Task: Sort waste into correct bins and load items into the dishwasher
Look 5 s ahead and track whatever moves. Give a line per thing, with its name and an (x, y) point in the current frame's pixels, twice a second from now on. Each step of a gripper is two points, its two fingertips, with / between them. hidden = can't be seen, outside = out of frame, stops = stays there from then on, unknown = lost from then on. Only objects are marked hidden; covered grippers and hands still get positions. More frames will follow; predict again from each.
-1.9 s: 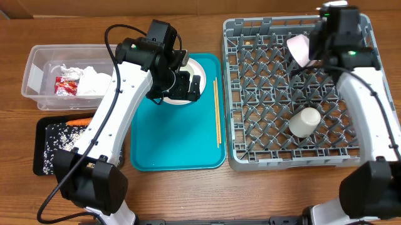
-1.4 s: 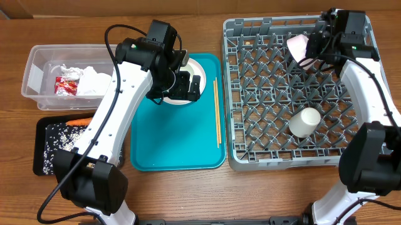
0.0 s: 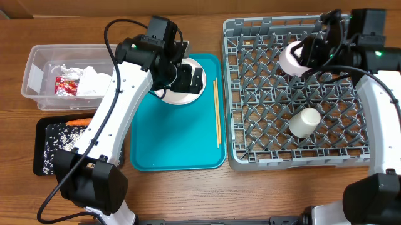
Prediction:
white bowl: (177, 76) (177, 76) (177, 76) (178, 76) (180, 74) (185, 66) (205, 76) (207, 77) (208, 78) (224, 70) (252, 56)
robot's left gripper: (171, 85)/(201, 86) (151, 68)/(175, 65) (158, 77)/(169, 75) (160, 82)/(168, 81) (160, 78)/(160, 78) (167, 69)/(167, 69) (185, 78)/(185, 78) (187, 79)/(187, 79) (187, 79)/(195, 79) (166, 43)/(189, 40) (149, 39)/(181, 32)
robot's right gripper: (291, 52)/(301, 54) (262, 63)/(275, 65) (264, 68)/(278, 70) (265, 69)/(281, 71) (263, 69)/(282, 71) (242, 69)/(260, 71) (218, 76)/(234, 75) (221, 78)/(227, 78) (226, 78)/(226, 78) (234, 69)/(234, 69) (302, 20)/(302, 20)

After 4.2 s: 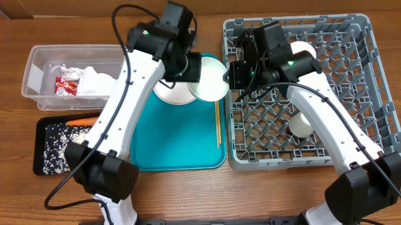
white bowl: (208, 79) (235, 64) (263, 50) (290, 36) (282, 43) (283, 49) (281, 54) (278, 58) (275, 62) (266, 72) (258, 81)
robot's left gripper: (184, 73)/(198, 73) (149, 39)/(181, 32) stops
robot's right gripper: (225, 79)/(225, 79) (265, 47)/(265, 47) (312, 18)/(312, 18) (295, 30)/(295, 30) (286, 39)/(286, 39) (289, 39)/(289, 39) (285, 46)/(285, 46) (279, 52)/(279, 52) (277, 53)/(277, 53) (254, 73)/(261, 63) (243, 83)/(257, 71)

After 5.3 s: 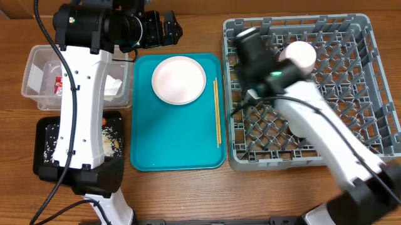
wooden chopstick: (216, 114) (216, 114) (216, 114) (216, 114) (216, 114) (216, 114) (216, 114) (213, 115) (209, 116) (207, 117) (207, 114)
robot's left gripper: (149, 39)/(181, 32) (149, 39)/(181, 32) (149, 39)/(181, 32) (149, 39)/(181, 32) (149, 39)/(181, 32) (149, 39)/(181, 32) (149, 39)/(181, 32) (137, 32)/(172, 26) (107, 36)/(145, 29) (89, 40)/(126, 30) (89, 40)/(126, 30)
robot's right gripper: (247, 69)/(266, 62) (268, 69)/(271, 69) (253, 85)/(255, 86) (240, 90)/(242, 90) (207, 104)/(209, 104) (199, 101)/(207, 100) (204, 107)/(216, 105) (207, 111)/(219, 110) (201, 112)/(215, 112) (207, 114)/(208, 114) (207, 114)/(207, 114)

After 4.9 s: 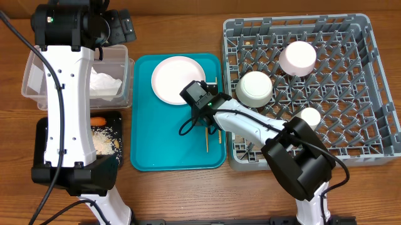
wooden chopstick: (206, 117) (211, 102) (259, 89) (280, 83) (277, 91) (273, 96) stops
robot's right gripper: (207, 115)/(207, 115) (214, 99)/(214, 99) (269, 86)/(269, 86) (285, 78)/(285, 78) (272, 83)/(282, 82) (255, 71)/(271, 71) (200, 91)/(215, 90) (197, 107)/(212, 106) (205, 106)/(220, 106) (205, 111)/(219, 111) (207, 112)/(214, 112)

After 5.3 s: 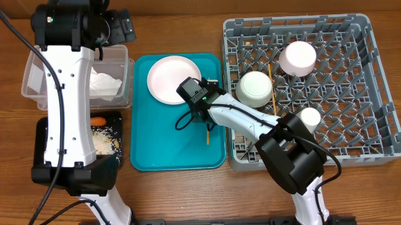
pale pink plate: (174, 80) (174, 80) (174, 80) (174, 80) (174, 80) (174, 80) (174, 80) (174, 80) (174, 81) (174, 83) (190, 66)
wooden chopstick: (208, 112) (206, 102) (244, 92) (281, 82) (276, 92) (274, 100) stops
robot's right gripper: (210, 113)/(211, 113) (208, 102)/(208, 102) (267, 83)/(267, 83) (282, 86)/(282, 86) (277, 87)/(279, 87) (270, 89)/(278, 89) (213, 64)/(224, 65) (193, 72)/(205, 72) (195, 83)/(206, 82) (199, 82)/(199, 82) (210, 67)/(211, 67)

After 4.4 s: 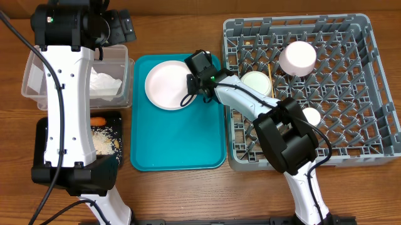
pale pink plate: (172, 85) (188, 68) (211, 72) (220, 101) (178, 124) (178, 124) (195, 108) (215, 89) (235, 70) (304, 61) (335, 59)
robot's right gripper: (199, 83)/(199, 83) (206, 71)/(206, 71) (271, 45)/(273, 45) (318, 46)/(321, 46) (235, 66)/(248, 65) (192, 108)/(205, 105) (200, 117)/(202, 116) (203, 112)/(204, 112) (262, 71)/(262, 71) (350, 56)/(350, 56) (340, 65)/(340, 65)

